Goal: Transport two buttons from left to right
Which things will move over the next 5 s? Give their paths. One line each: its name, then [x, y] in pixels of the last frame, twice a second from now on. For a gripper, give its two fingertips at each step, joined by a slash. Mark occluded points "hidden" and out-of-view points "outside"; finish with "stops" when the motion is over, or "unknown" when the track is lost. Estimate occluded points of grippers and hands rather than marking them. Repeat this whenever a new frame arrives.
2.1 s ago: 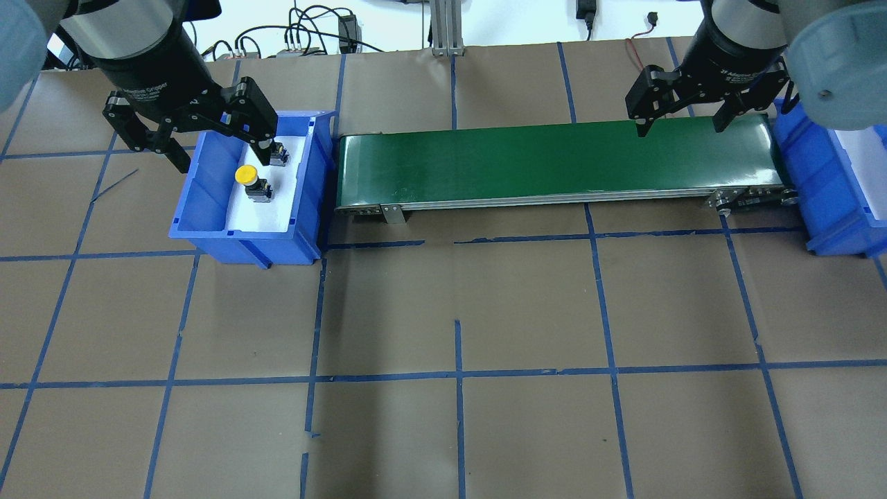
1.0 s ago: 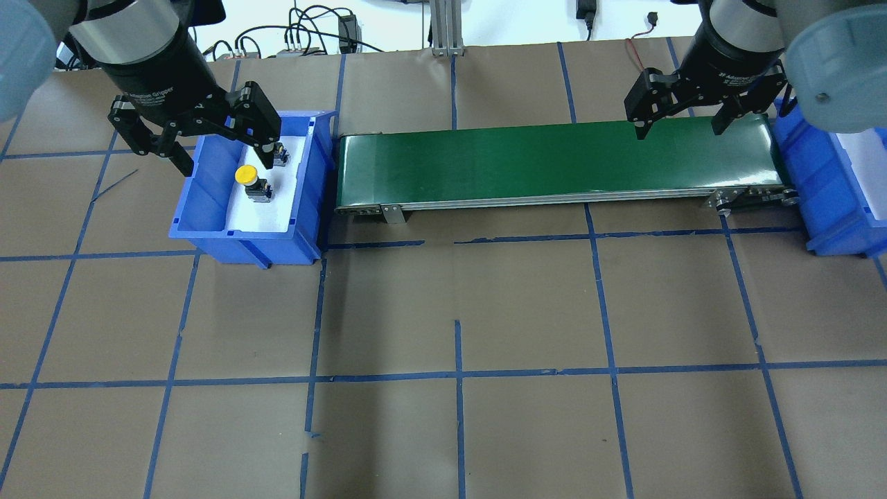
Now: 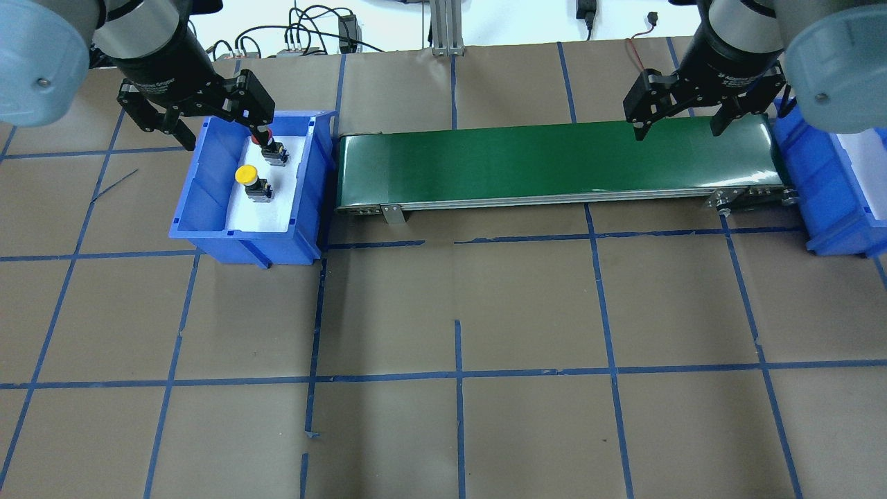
yellow push button: [254, 183] [254, 183] [254, 183] [254, 183] [254, 183] [254, 181] [248, 173] [255, 153] [304, 132] [348, 138] [364, 153]
robot's left gripper: [194, 145]/[261, 141] [197, 152]/[254, 147] [222, 160]/[272, 157] [229, 169]/[277, 165] [229, 172]/[277, 168] [237, 177]/[272, 175] [238, 168]/[259, 167] [231, 145]/[253, 141] [290, 128]/[312, 120] [339, 137]/[360, 128] [353, 151]/[373, 142]

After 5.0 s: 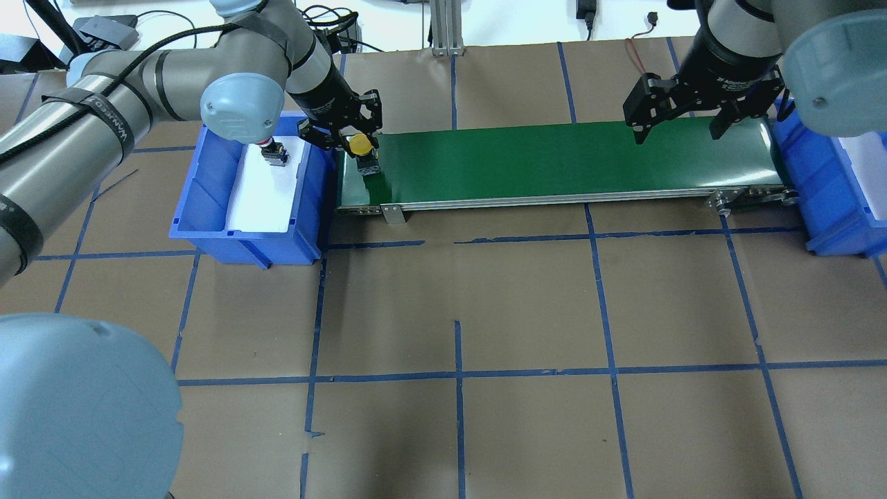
yellow push button: [364, 154] [375, 155] [383, 155] [390, 155] [398, 155] [406, 154] [413, 153] [421, 153] [429, 152] [437, 152] [446, 152]
red push button: [270, 147] [270, 147] [270, 147] [270, 147] [270, 147] [270, 147] [270, 146] [269, 146] [266, 141] [263, 125] [287, 115]
robot's left gripper: [354, 151]/[374, 143] [358, 152]/[384, 140] [313, 137]/[363, 120] [238, 129]/[291, 119] [231, 137]/[281, 131] [239, 140]/[285, 135] [231, 139]/[275, 133] [237, 141]/[276, 135] [253, 139]/[272, 136] [236, 119]/[257, 115] [272, 111]/[294, 104]

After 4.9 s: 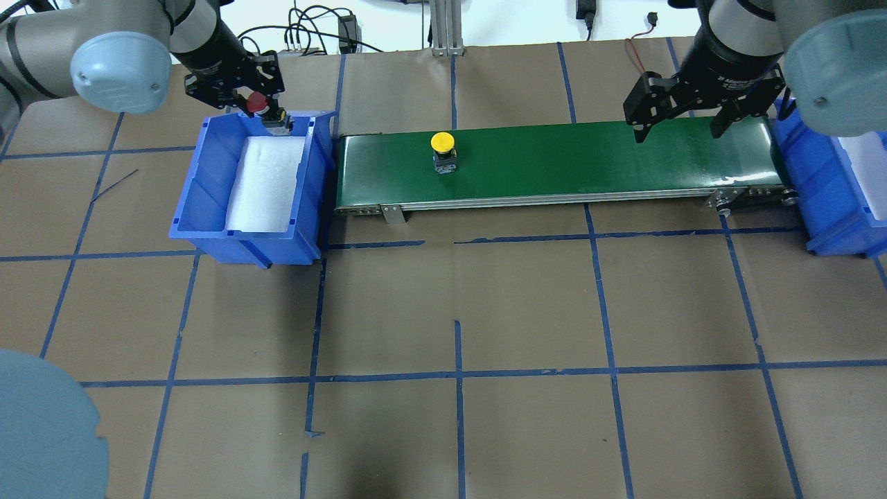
yellow push button: [443, 152] [452, 152] [460, 151] [469, 151] [476, 151] [485, 150] [493, 150] [501, 149] [510, 149] [518, 148] [528, 148]
red push button: [269, 114] [336, 122] [371, 145] [366, 151] [370, 156] [378, 155] [386, 155] [394, 155] [402, 154] [410, 154] [420, 154]
robot's left gripper: [254, 111]/[277, 104] [329, 122]/[351, 115] [355, 141]/[377, 137] [349, 146]/[372, 142] [336, 143]/[384, 132] [314, 137]/[369, 127] [224, 154]/[291, 144] [168, 158]/[243, 151] [165, 172]/[241, 171] [171, 155]/[245, 153] [182, 162]/[255, 153]

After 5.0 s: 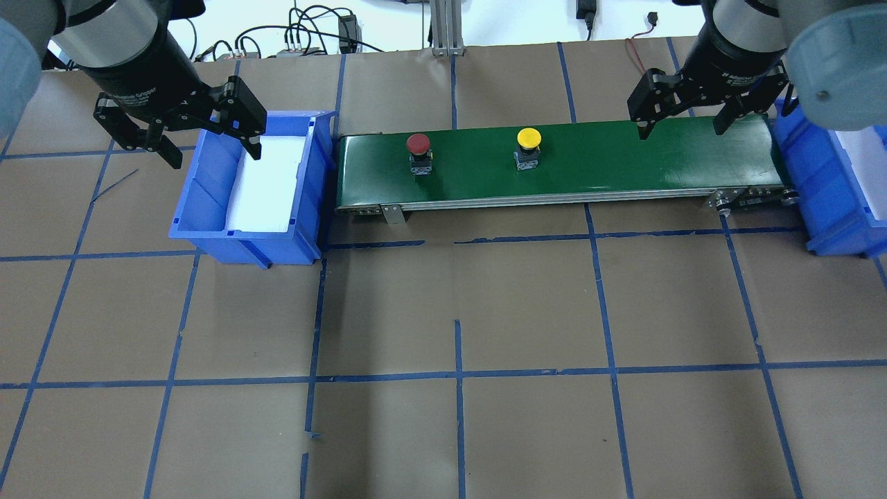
yellow push button: [528, 148] [535, 148] [545, 147] [553, 147] [561, 147] [569, 147] [577, 146] [586, 146] [595, 146] [602, 145] [619, 141]
red push button: [420, 154] [427, 154] [437, 153] [445, 152] [453, 152] [461, 152] [469, 151] [477, 151] [485, 151] [494, 150] [502, 150]
robot's right gripper: [644, 134]/[713, 130] [643, 134]/[712, 130] [639, 137]/[708, 132] [630, 124]/[695, 118] [626, 100]/[686, 95] [609, 106]/[664, 103] [602, 108]/[655, 106] [600, 113]/[653, 113] [594, 119]/[647, 119] [586, 129]/[638, 128] [586, 131]/[632, 130]

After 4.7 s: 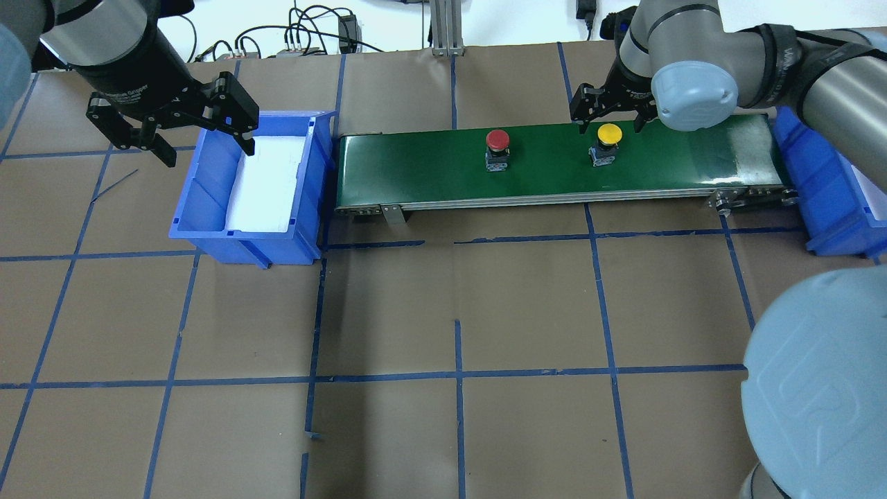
yellow push button: [606, 144] [631, 138] [696, 129] [841, 115] hidden hidden [883, 151] [880, 155] [877, 159] [874, 163] [872, 165]
red push button: [498, 150] [506, 150] [514, 149] [522, 148] [530, 148] [537, 148] [545, 147] [553, 147] [561, 147] [569, 146] [577, 146]
robot's right gripper: [584, 130]/[635, 129] [598, 134]/[625, 133] [666, 117]/[690, 115] [842, 104]/[868, 98] outside outside [882, 139]/outside [863, 153]/[880, 147] [864, 153]/[881, 146] [862, 156]/[878, 149] [862, 161]/[879, 154]

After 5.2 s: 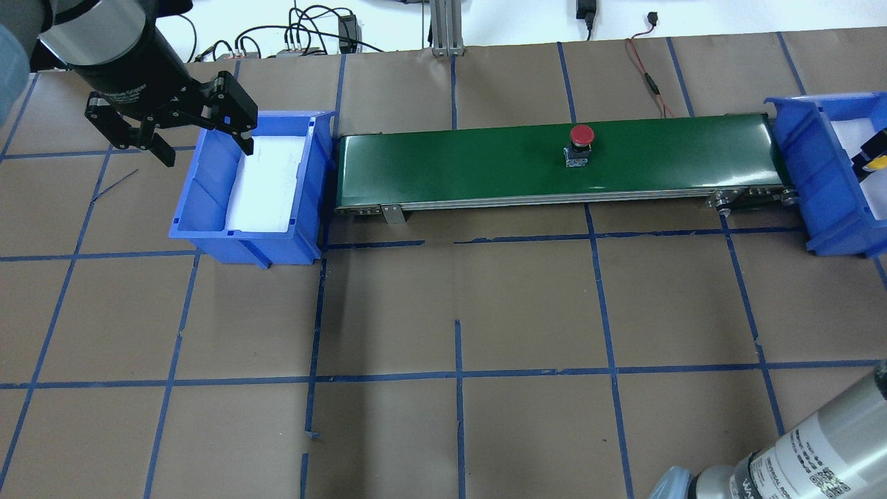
red push button: [579, 146] [587, 146] [595, 145] [602, 144] [609, 144] [618, 144] [626, 144] [633, 143] [640, 143] [681, 132] [779, 118]
robot's right gripper: [861, 161]/[882, 153] [867, 151]/outside [875, 106]/outside [762, 83]/[819, 70] [664, 87]/[721, 82] [629, 103]/[684, 99] [618, 122]/[669, 119] [616, 127]/[667, 124] [620, 130]/[661, 128] [666, 117]/[687, 116] [821, 104]/[845, 99]

